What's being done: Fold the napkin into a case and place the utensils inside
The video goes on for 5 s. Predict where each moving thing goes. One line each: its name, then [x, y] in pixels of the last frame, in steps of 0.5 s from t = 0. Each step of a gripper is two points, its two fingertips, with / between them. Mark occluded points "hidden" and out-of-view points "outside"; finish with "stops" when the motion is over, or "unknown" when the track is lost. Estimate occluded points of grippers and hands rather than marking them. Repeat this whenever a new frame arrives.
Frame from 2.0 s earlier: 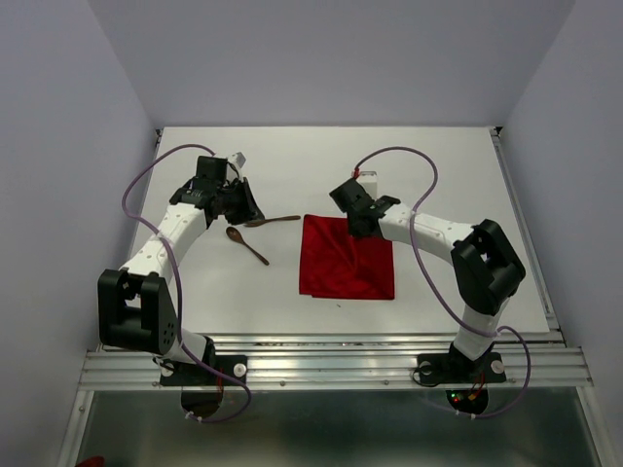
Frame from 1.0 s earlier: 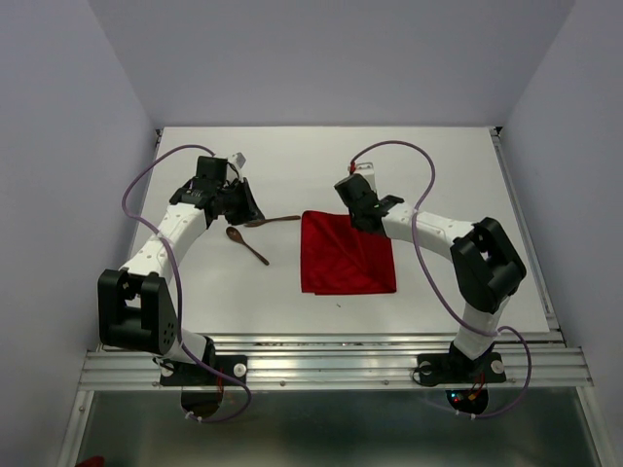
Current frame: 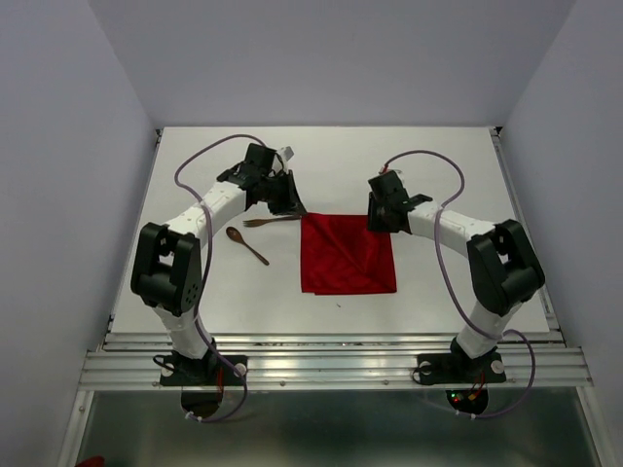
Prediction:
robot's left gripper: [305, 213]/[305, 213] [311, 243]/[311, 243] [307, 268]/[307, 268] [305, 273]/[305, 273] [305, 274]/[305, 274] [306, 274]/[306, 274] [307, 267]/[307, 267] [321, 225]/[321, 225] [318, 231]/[318, 231] [316, 229]/[316, 229] [321, 225]/[321, 225]
robot's right gripper: [373, 225]/[383, 226] [373, 226]/[383, 225] [375, 225]/[378, 225] [376, 224]/[376, 224] [377, 215]/[377, 215] [377, 211]/[377, 211] [375, 207]/[384, 206] [388, 237]/[388, 237] [383, 275]/[383, 275] [387, 277]/[387, 277] [381, 257]/[381, 257]

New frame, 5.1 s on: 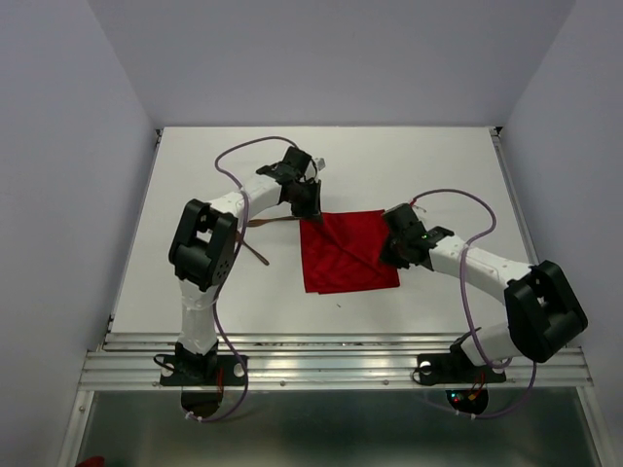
robot's left gripper: [322, 222]/[322, 222] [319, 225]/[319, 225] [315, 214]/[315, 214] [308, 221]/[308, 221] [308, 211]/[308, 211] [307, 219]/[307, 219] [307, 222]/[307, 222] [310, 217]/[310, 217] [314, 210]/[314, 210] [312, 214]/[312, 214] [313, 217]/[313, 217]
robot's right gripper: [382, 259]/[382, 259] [388, 266]/[388, 266] [387, 265]/[387, 265] [386, 264]/[386, 264] [386, 265]/[386, 265] [386, 265]/[386, 265] [387, 265]/[387, 265] [389, 272]/[389, 272] [396, 279]/[396, 279] [397, 289]/[397, 289] [397, 290]/[397, 290]

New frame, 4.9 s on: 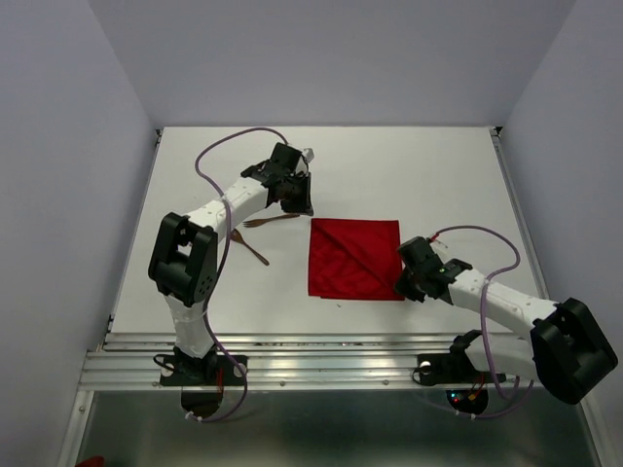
red napkin: [355, 260] [356, 260] [356, 260] [328, 250] stops
robot's left gripper: [313, 214]/[313, 214] [311, 215]/[311, 215] [310, 214]/[310, 214] [308, 215]/[308, 215] [328, 234]/[333, 235] [348, 272]/[363, 281] [346, 280]/[359, 288] [346, 281]/[356, 288] [347, 281]/[356, 289] [349, 280]/[359, 288] [351, 285]/[358, 291]
robot's right gripper: [397, 290]/[397, 290] [411, 259]/[411, 259] [414, 276]/[414, 276] [370, 276]/[370, 276] [404, 266]/[405, 266] [413, 265]/[417, 268] stops

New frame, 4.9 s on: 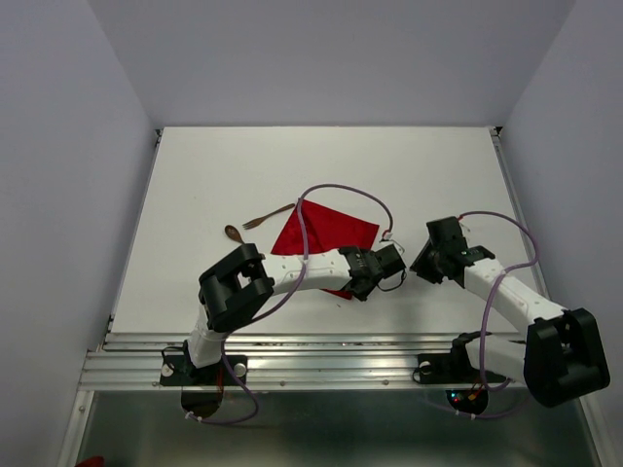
red napkin: [325, 248] [325, 248] [325, 248] [325, 248] [326, 248] [328, 250] [329, 252] [329, 252] [330, 252] [340, 248] [371, 233]
robot's left gripper: [351, 284]/[358, 290] [350, 287]/[357, 293] [350, 277]/[359, 285] [349, 280]/[361, 290] [353, 286]/[359, 291] [357, 291]/[357, 291] [357, 285]/[357, 285] [355, 286]/[355, 286] [354, 284]/[354, 284] [358, 270]/[358, 270] [369, 236]/[369, 236]
robot's right gripper: [413, 268]/[418, 271] [413, 267]/[418, 271] [414, 268]/[420, 272] [415, 268]/[421, 273] [416, 269]/[422, 274] [410, 264]/[422, 273] [380, 250]/[394, 262] [367, 245]/[377, 256] [365, 248]/[367, 250] [376, 236]/[376, 236] [401, 198]/[401, 198]

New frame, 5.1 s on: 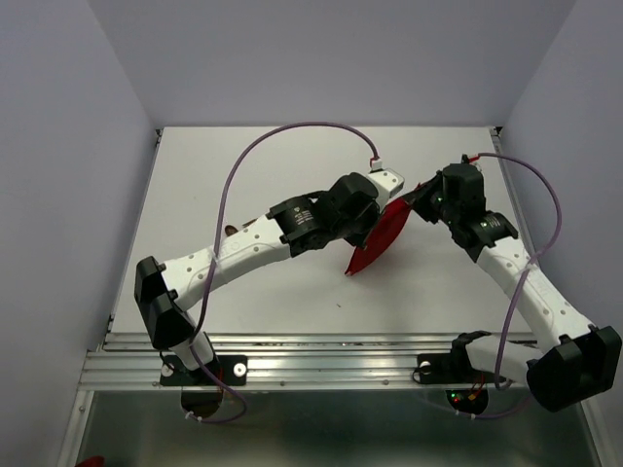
red napkin: [375, 232] [390, 244] [406, 256] [396, 256] [380, 251] [376, 261] [375, 272] [370, 270] [360, 270] stops
robot's left gripper: [370, 231]/[370, 231] [390, 243]/[390, 243] [425, 281]/[425, 281] [359, 235]/[359, 235] [347, 240]/[347, 240] [343, 258]/[343, 258] [341, 276]/[341, 276] [322, 269]/[343, 277] [299, 245]/[321, 247] [313, 226]/[324, 225] [319, 247]/[319, 247]
robot's right gripper: [406, 195]/[406, 195] [446, 215]/[446, 215] [475, 238]/[475, 238] [403, 210]/[403, 210] [378, 207]/[378, 207] [367, 219]/[367, 219] [356, 233]/[356, 233] [344, 237]/[344, 237] [313, 231]/[333, 229] [393, 220]/[399, 222] [406, 254]/[406, 254]

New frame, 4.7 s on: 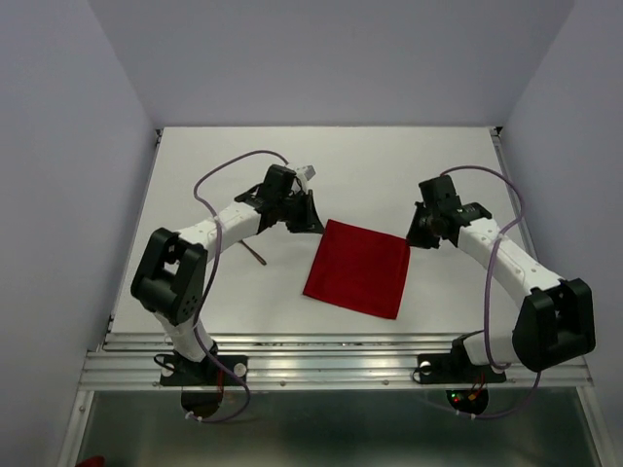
red napkin: [357, 269] [358, 267] [359, 265] [360, 265] [361, 266] [356, 277] [352, 286] stops
robot's left gripper: [324, 231]/[324, 231] [318, 257]/[318, 257] [311, 270]/[311, 270] [331, 223]/[331, 223] [327, 234]/[327, 234] [325, 252]/[325, 252] [358, 249]/[358, 249] [365, 255]/[365, 255] [370, 254]/[370, 254] [369, 252]/[369, 252] [369, 247]/[369, 247]
robot's right gripper: [408, 241]/[408, 241] [402, 250]/[402, 250] [403, 242]/[403, 242] [403, 232]/[403, 232] [400, 231]/[400, 231] [394, 248]/[396, 248] [401, 237]/[415, 240] [395, 253]/[408, 256] [391, 256]/[404, 259] stops

